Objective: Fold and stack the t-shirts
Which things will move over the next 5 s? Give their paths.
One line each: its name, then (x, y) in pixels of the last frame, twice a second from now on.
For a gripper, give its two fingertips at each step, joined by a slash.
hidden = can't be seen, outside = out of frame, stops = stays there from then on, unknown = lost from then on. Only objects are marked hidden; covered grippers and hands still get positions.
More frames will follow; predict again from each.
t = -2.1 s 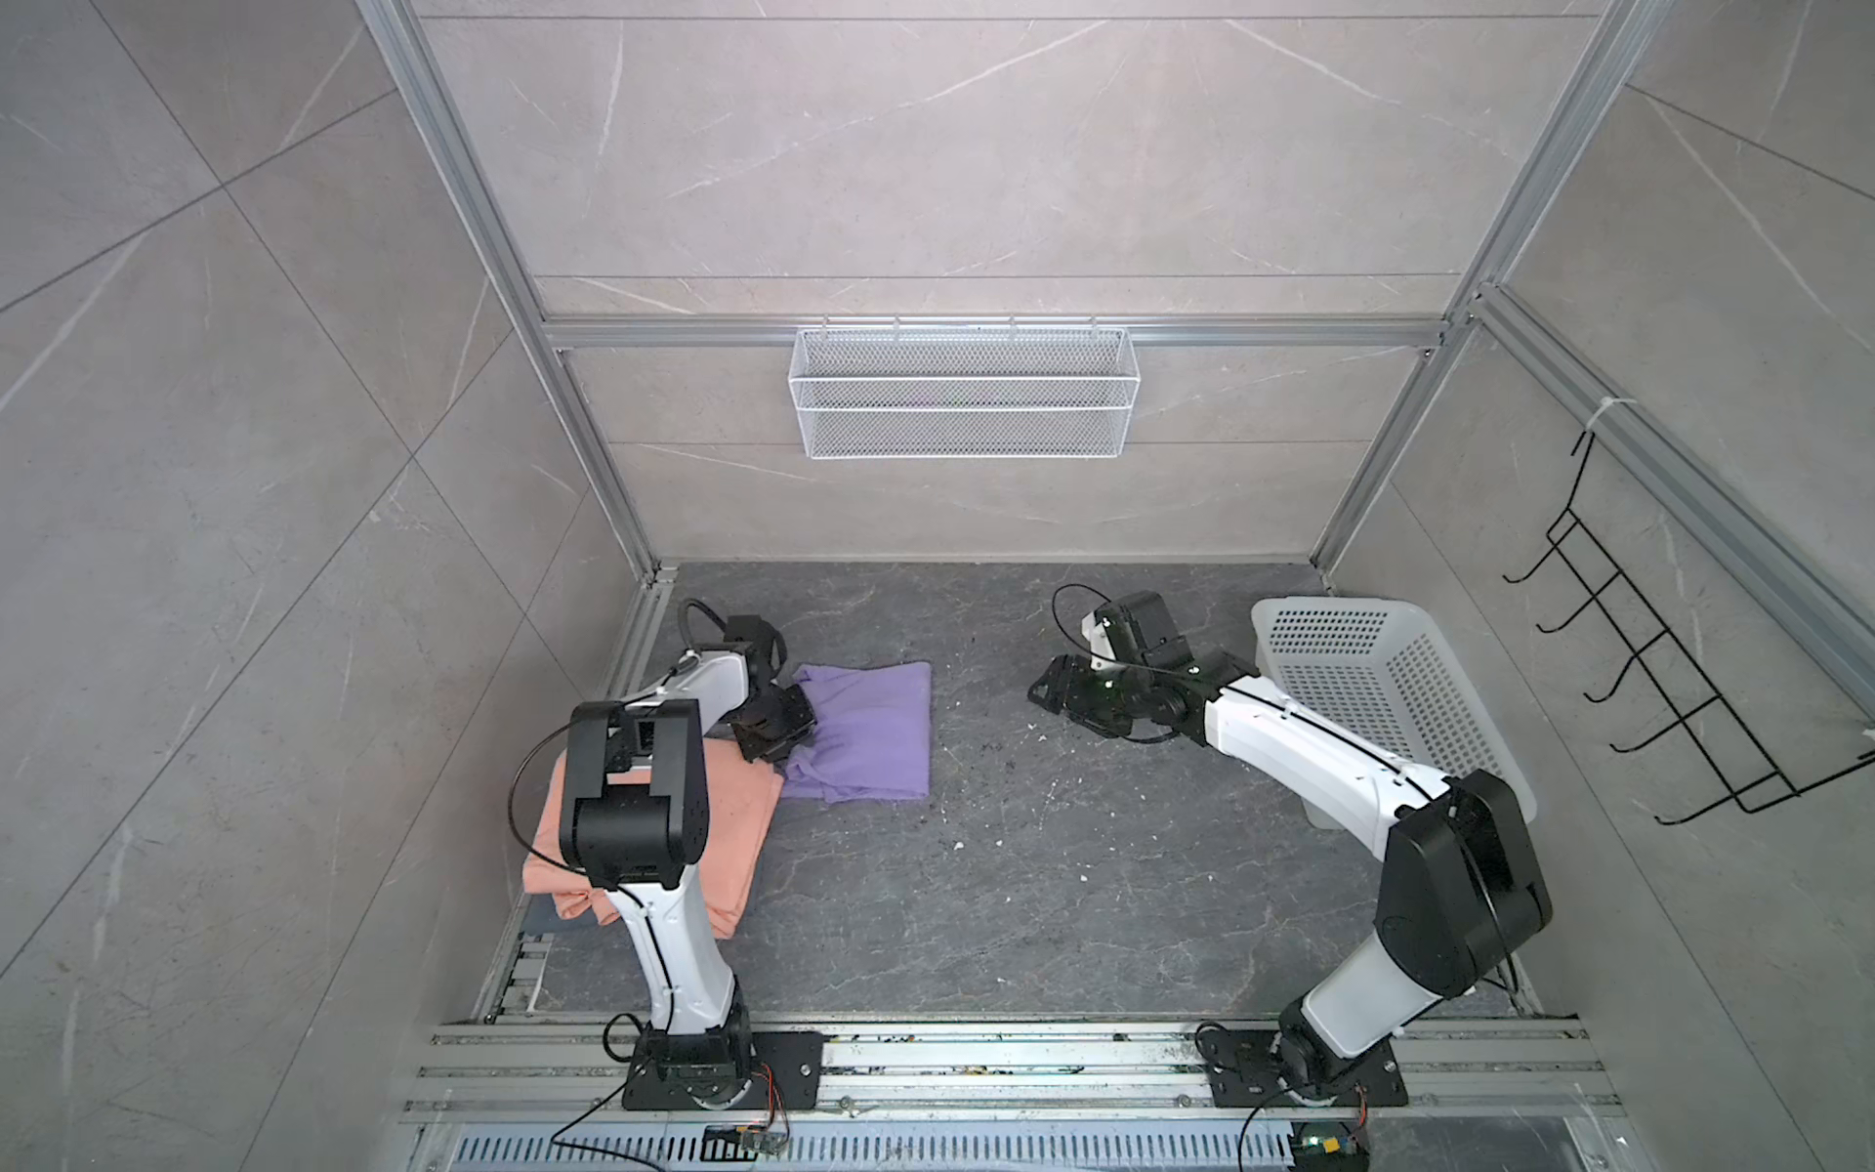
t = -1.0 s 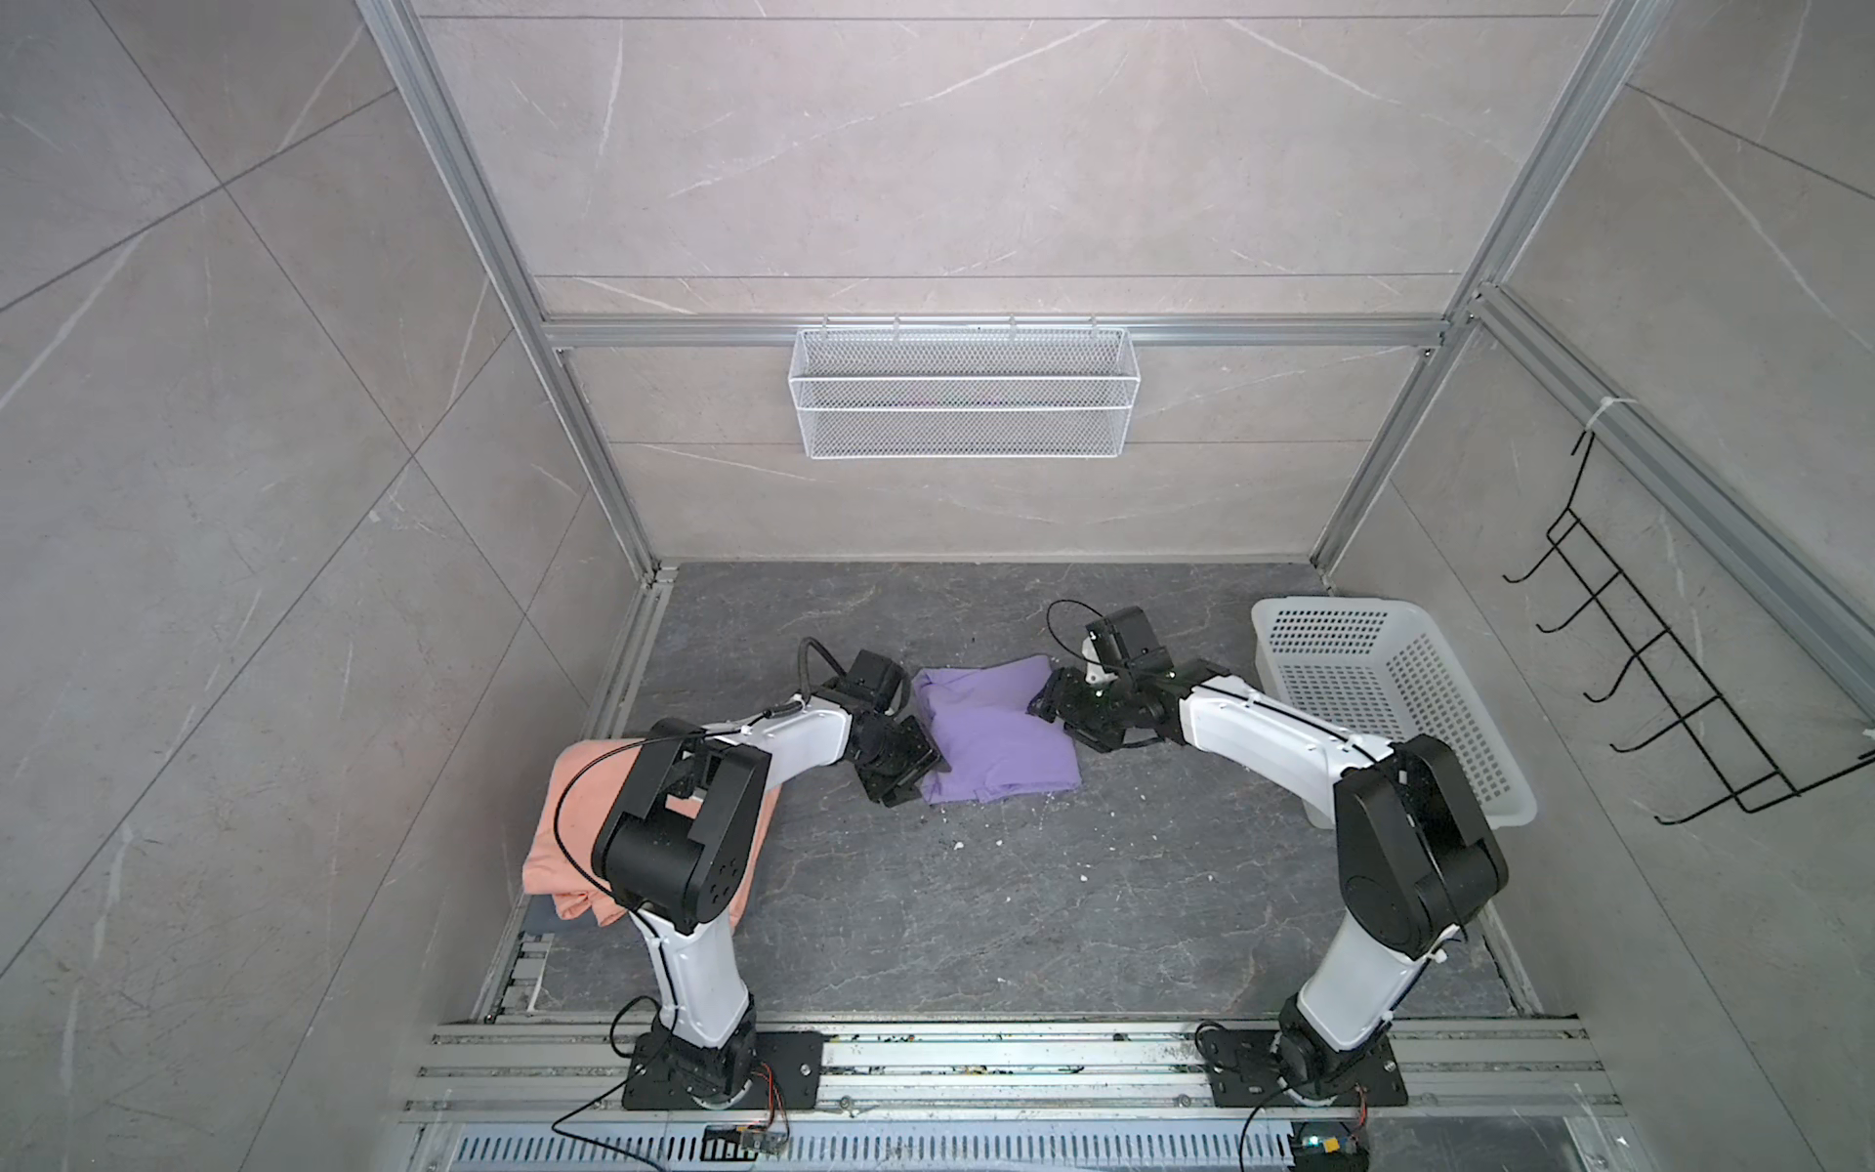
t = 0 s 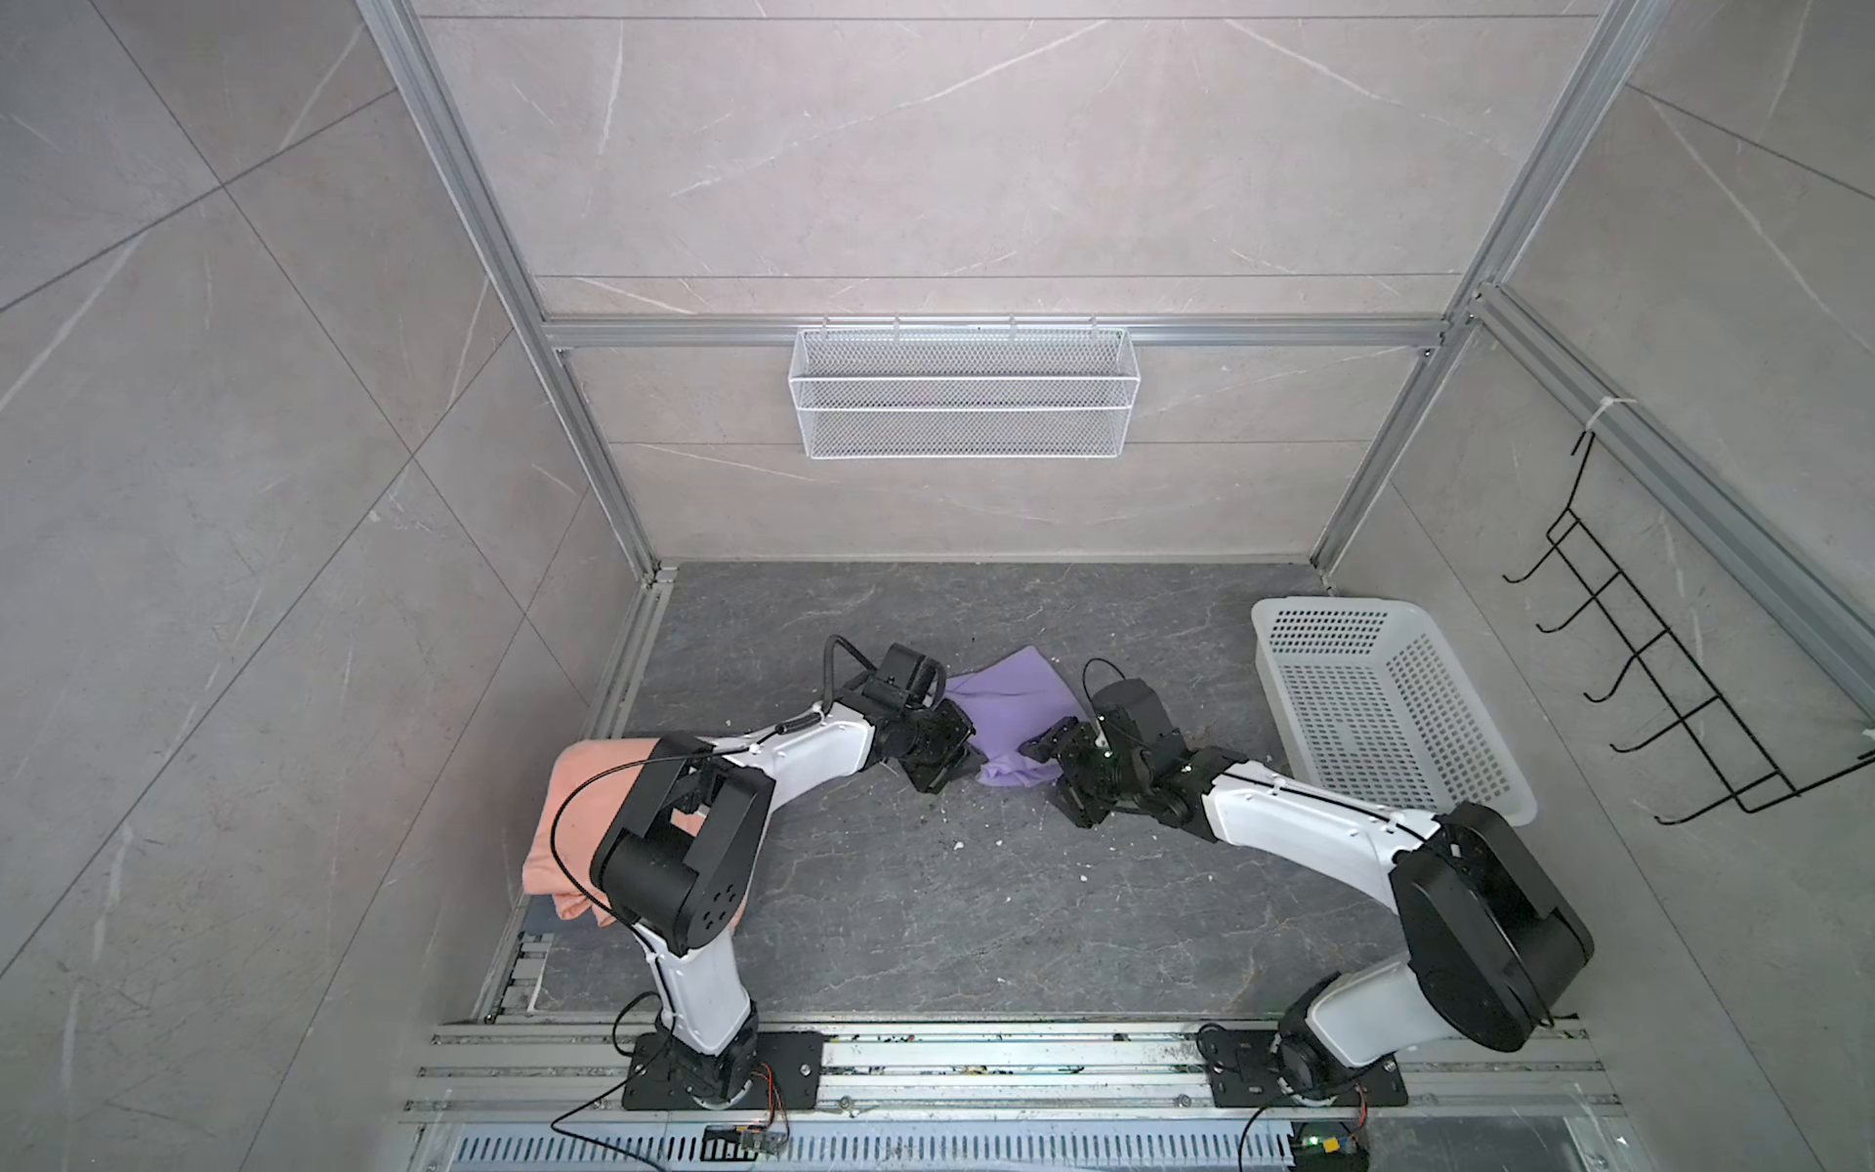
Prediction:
purple t-shirt: (1014, 721) (1022, 721) (1022, 730) (1022, 730) (1028, 732) (1031, 735) (914, 746) (785, 783) (730, 806) (725, 809) (693, 811)
left gripper: (967, 774)/(981, 750) (990, 774)/(1005, 750) (984, 815)/(1008, 782) (955, 817)/(993, 741) (983, 790)/(1012, 719) (993, 774)/(1011, 751) (889, 716)/(910, 706) (778, 743)/(799, 739) (715, 769)/(739, 763) (696, 780)/(719, 774) (665, 789)/(685, 781)
right gripper: (1022, 747)/(1052, 785) (1028, 756)/(1046, 791) (1034, 765)/(1040, 794) (1034, 762)/(1043, 791) (1031, 759)/(1046, 788) (1028, 762)/(1049, 791) (1036, 707)/(1057, 731) (1097, 643)/(1116, 666) (1169, 589)/(1187, 613) (1192, 591)/(1210, 614) (1212, 581)/(1229, 604)

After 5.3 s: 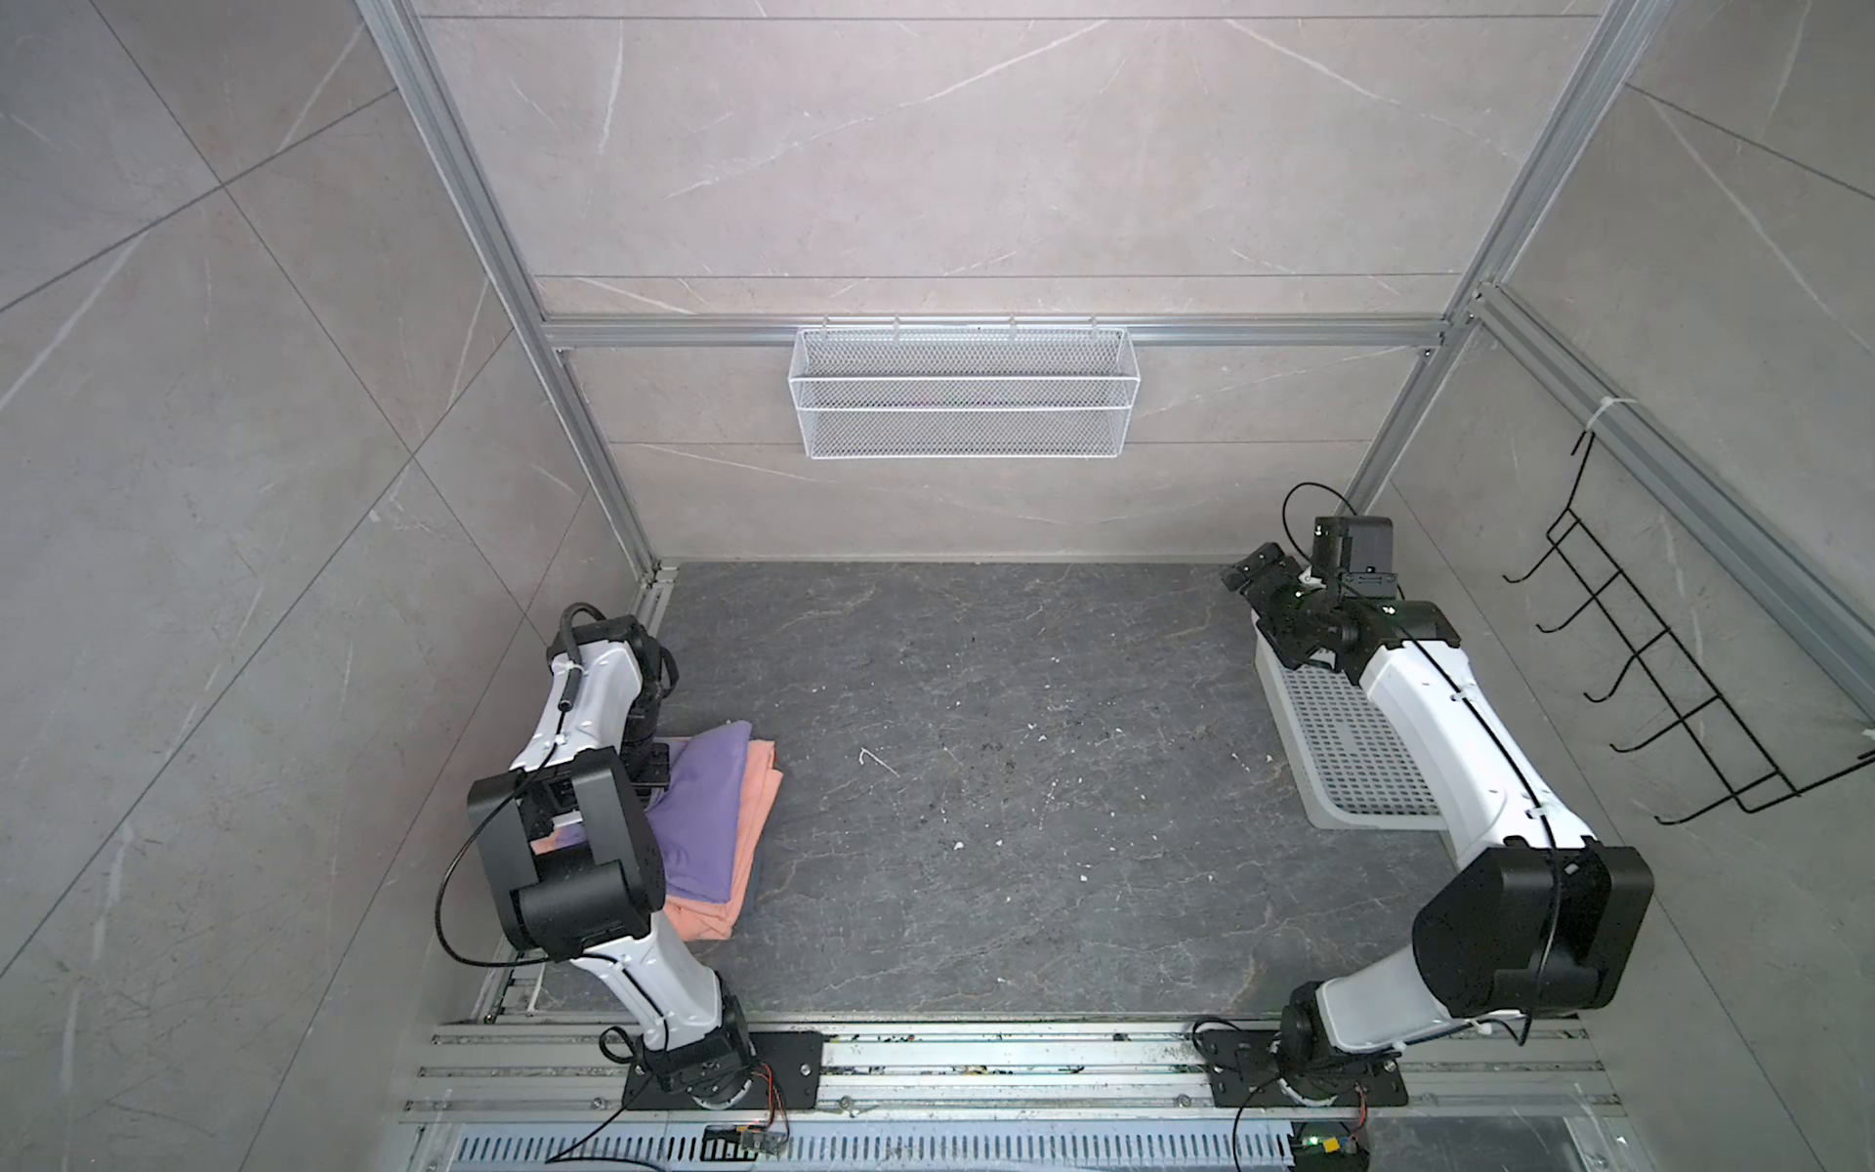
left gripper: (645, 794)/(662, 785) (626, 763)/(667, 736) (642, 774)/(703, 709) (611, 798)/(655, 734) (638, 787)/(671, 737) (715, 745)/(744, 724) (731, 748)/(761, 738) (743, 746)/(773, 746) stops
right gripper: (1225, 574)/(1242, 598) (1238, 579)/(1255, 603) (1257, 577)/(1274, 601) (1274, 587)/(1292, 612) (1299, 579)/(1319, 605) (1329, 567)/(1353, 594) (1341, 620)/(1363, 646) (1348, 669)/(1370, 695) (1321, 706)/(1343, 729) (1253, 729)/(1277, 737) (1200, 729)/(1228, 732)

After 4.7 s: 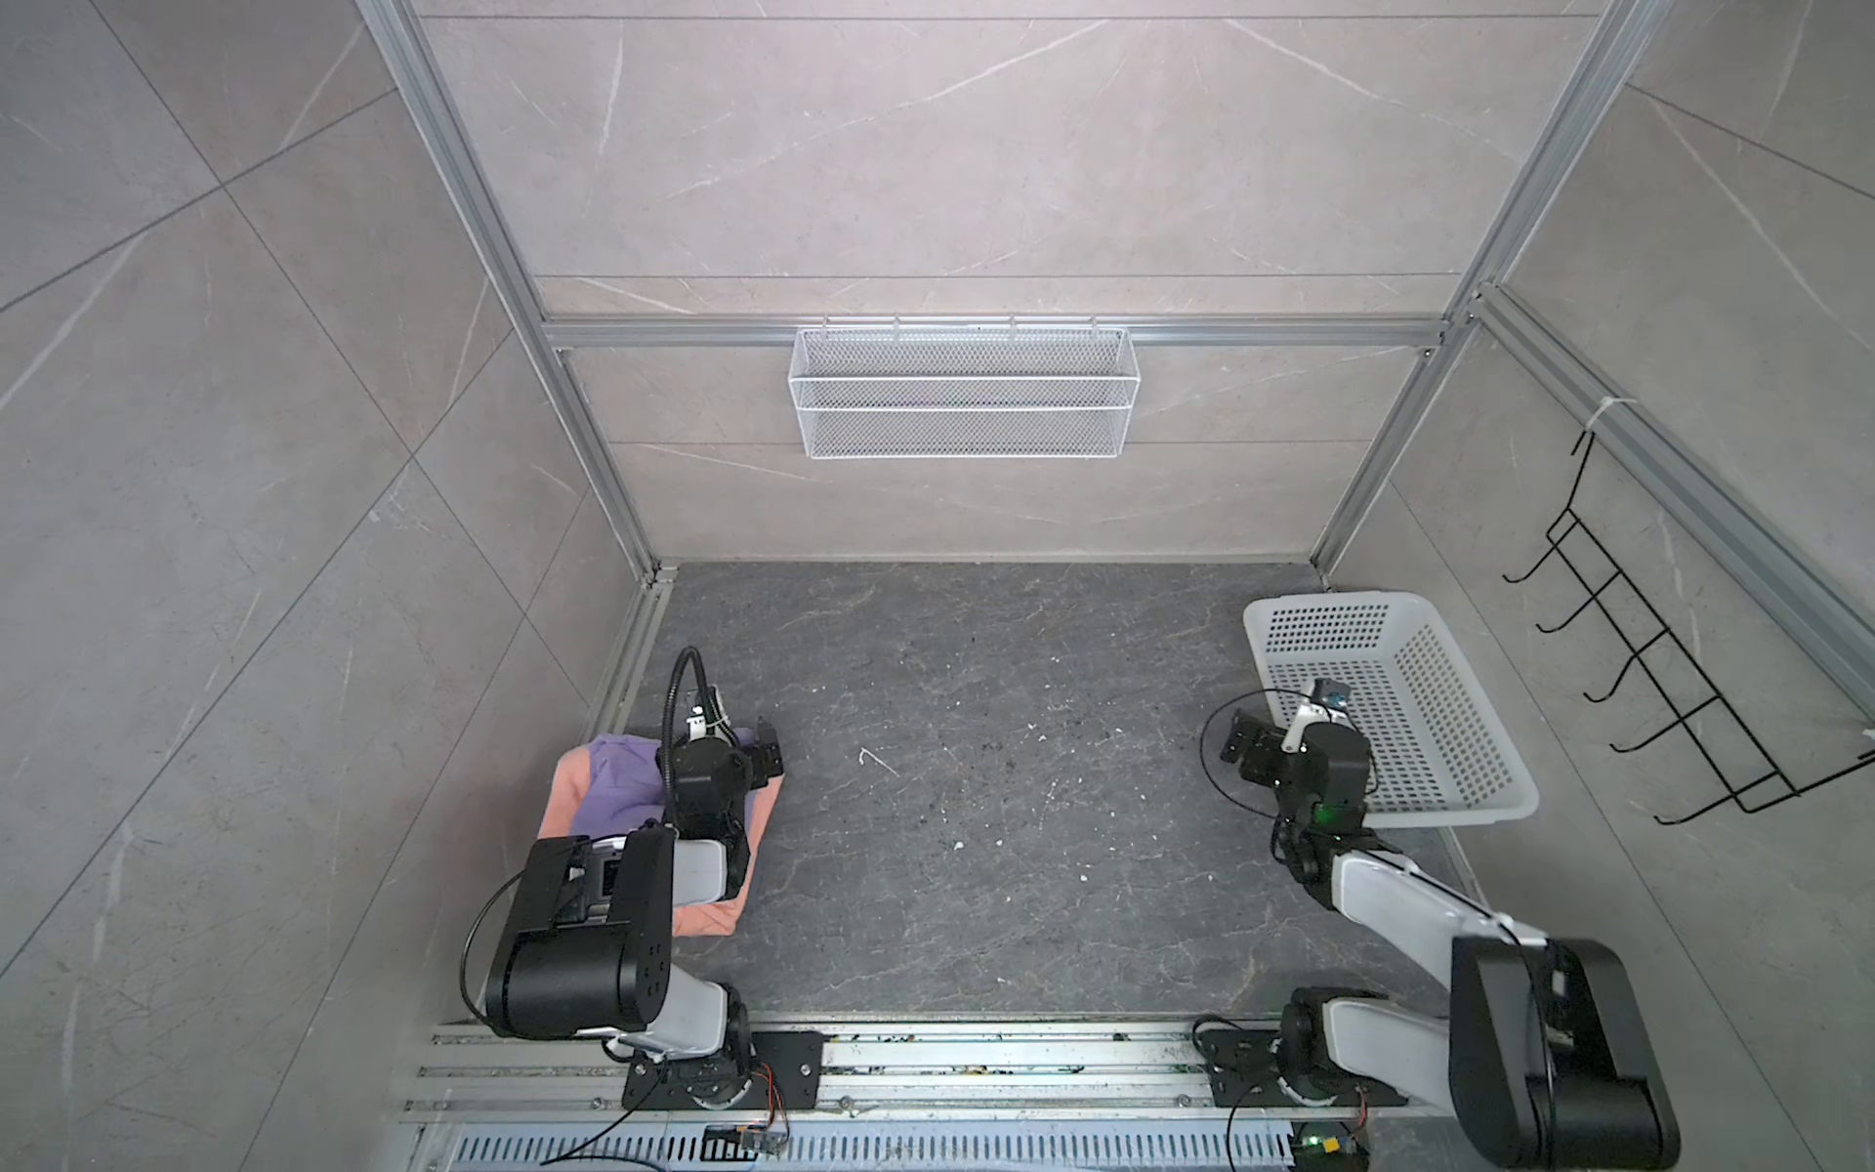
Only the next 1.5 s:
right gripper: (1228, 732)/(1254, 735) (1186, 727)/(1216, 730) stops

